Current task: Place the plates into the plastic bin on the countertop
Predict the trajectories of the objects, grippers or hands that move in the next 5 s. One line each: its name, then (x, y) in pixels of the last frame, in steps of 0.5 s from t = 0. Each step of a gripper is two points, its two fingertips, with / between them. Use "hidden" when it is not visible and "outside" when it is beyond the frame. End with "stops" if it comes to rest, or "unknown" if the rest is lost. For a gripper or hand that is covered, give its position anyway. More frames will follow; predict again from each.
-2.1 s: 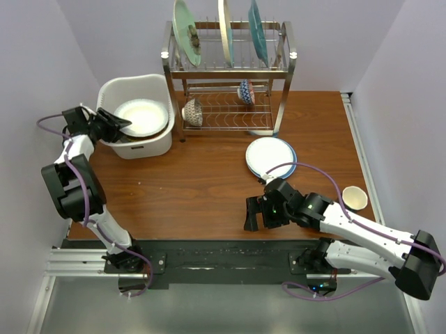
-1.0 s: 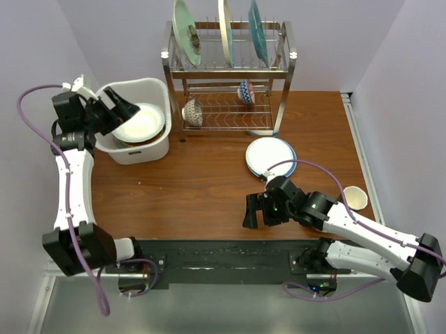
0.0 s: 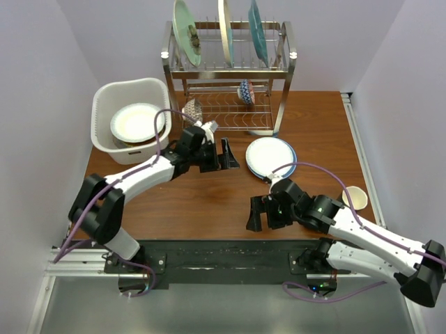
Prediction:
small white plate: (270, 157) (270, 157) (270, 157) (270, 157) (270, 157) (270, 157) (270, 157) (276, 159) (267, 163) (250, 169) (234, 180)
light blue plate: (272, 159) (272, 159) (272, 159) (272, 159) (272, 159) (272, 159) (272, 159) (274, 159) (272, 161) (256, 164) (237, 173)
robot's left gripper: (221, 168)/(238, 165) (236, 162)/(252, 157) (242, 159)/(257, 154) (246, 160)/(258, 154) (250, 160)/(260, 155) (246, 160)/(257, 155) (247, 162)/(258, 157) (254, 161)/(254, 161) (246, 163)/(246, 163) (228, 170)/(228, 170) (212, 181)/(212, 181)
robot's right gripper: (247, 227)/(268, 223) (253, 236)/(274, 233) (254, 237)/(274, 234) (255, 238)/(276, 235) (256, 238)/(277, 236) (256, 239)/(277, 236) (256, 239)/(277, 236) (256, 239)/(278, 236) (255, 237)/(277, 234) (253, 234)/(275, 230) (244, 205)/(267, 202)

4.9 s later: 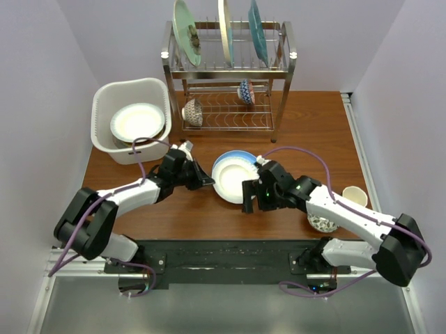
small white plate: (235, 180) (231, 181) (229, 181) (229, 181) (230, 180) (232, 179) (234, 174) (235, 167) stops
robot's left gripper: (213, 181)/(213, 181) (206, 183)/(206, 183) (206, 183)/(206, 183) (206, 183)/(206, 183) (206, 183)/(207, 183) (208, 184)/(212, 182) (210, 179)/(213, 178) (221, 183)/(221, 183) (220, 179)/(221, 179) (216, 180)/(223, 176) (213, 178)/(220, 174)
robot's right gripper: (243, 209)/(266, 206) (254, 175)/(273, 179) (253, 176)/(263, 180) (257, 176)/(266, 181) (258, 178)/(264, 182) (255, 180)/(257, 181) stops

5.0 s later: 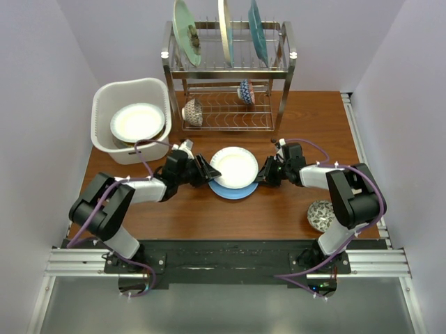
small white plate: (234, 168) (234, 164) (228, 165) (213, 157) (194, 144) (174, 134) (152, 127) (142, 119) (136, 108) (139, 115) (138, 119)
robot's left gripper: (213, 178)/(220, 173) (218, 175)/(218, 174) (214, 172)/(214, 172) (199, 165)/(199, 165) (175, 153)/(175, 153) (158, 143)/(158, 143) (136, 136)/(136, 136) (128, 128)/(128, 128) (125, 120)/(125, 120) (129, 126)/(129, 126) (129, 132)/(131, 127)
robot's right gripper: (253, 181)/(255, 182) (253, 181)/(255, 182) (251, 181)/(254, 183) (246, 181)/(257, 185) (254, 187)/(270, 191) stops

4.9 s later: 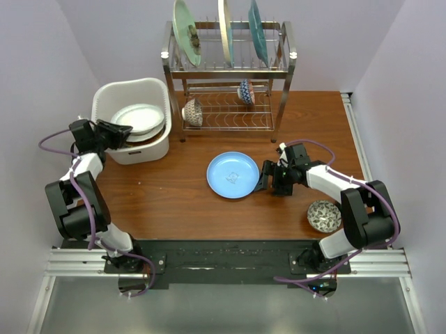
light blue plate: (233, 175) (233, 175) (233, 175) (233, 175) (233, 175) (233, 175) (233, 175) (234, 175) (233, 178) (224, 174) (211, 167)
robot's left gripper: (130, 132)/(131, 127) (124, 133)/(130, 118) (112, 127)/(124, 111) (148, 150)/(163, 138) (185, 177)/(201, 169) (202, 187)/(216, 182) (208, 181)/(218, 178) (211, 181)/(213, 180) (211, 181)/(211, 181) (202, 182)/(202, 182) (185, 170)/(185, 170)

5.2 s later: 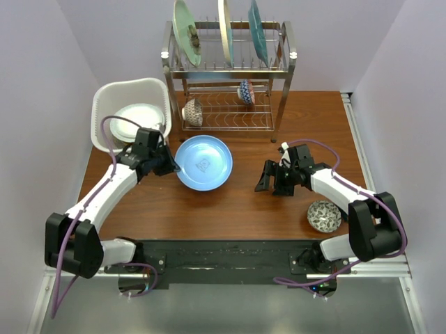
light blue plate: (203, 163) (183, 152) (160, 139) (148, 128) (137, 112) stops
robot's left gripper: (179, 169)/(179, 169) (158, 161)/(158, 161) (138, 153)/(138, 153) (128, 145)/(128, 145) (117, 128)/(117, 128) (117, 131)/(117, 131) (114, 131)/(118, 125) (108, 136)/(121, 119) (108, 130)/(126, 117) (139, 143)/(161, 138) (169, 168)/(193, 168)
robot's right gripper: (256, 190)/(272, 194) (256, 190)/(272, 194) (256, 190)/(272, 194) (256, 191)/(272, 195) (255, 192)/(271, 196) (255, 193)/(271, 197) (255, 193)/(271, 197) (255, 193)/(271, 197) (255, 188)/(273, 192) (262, 186)/(282, 188) (273, 179)/(295, 180)

